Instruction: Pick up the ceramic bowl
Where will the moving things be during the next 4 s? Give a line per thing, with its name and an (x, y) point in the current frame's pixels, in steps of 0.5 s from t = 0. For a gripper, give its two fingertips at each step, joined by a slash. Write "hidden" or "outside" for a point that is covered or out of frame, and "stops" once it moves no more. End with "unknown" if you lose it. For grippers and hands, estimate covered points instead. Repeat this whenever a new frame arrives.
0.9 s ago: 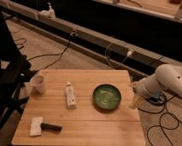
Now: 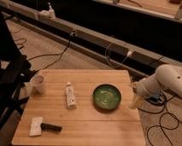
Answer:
green ceramic bowl: (107, 97) (107, 97) (107, 97) (107, 97) (107, 97) (107, 97) (107, 94) (107, 91) (108, 87)
robot's right gripper: (131, 107)/(130, 87) (131, 107)/(130, 87) (131, 107)/(130, 87) (130, 109)/(129, 89) (122, 114)/(119, 94) (115, 115)/(113, 96) (110, 114)/(109, 102) (109, 105)/(109, 104) (109, 96)/(110, 95)

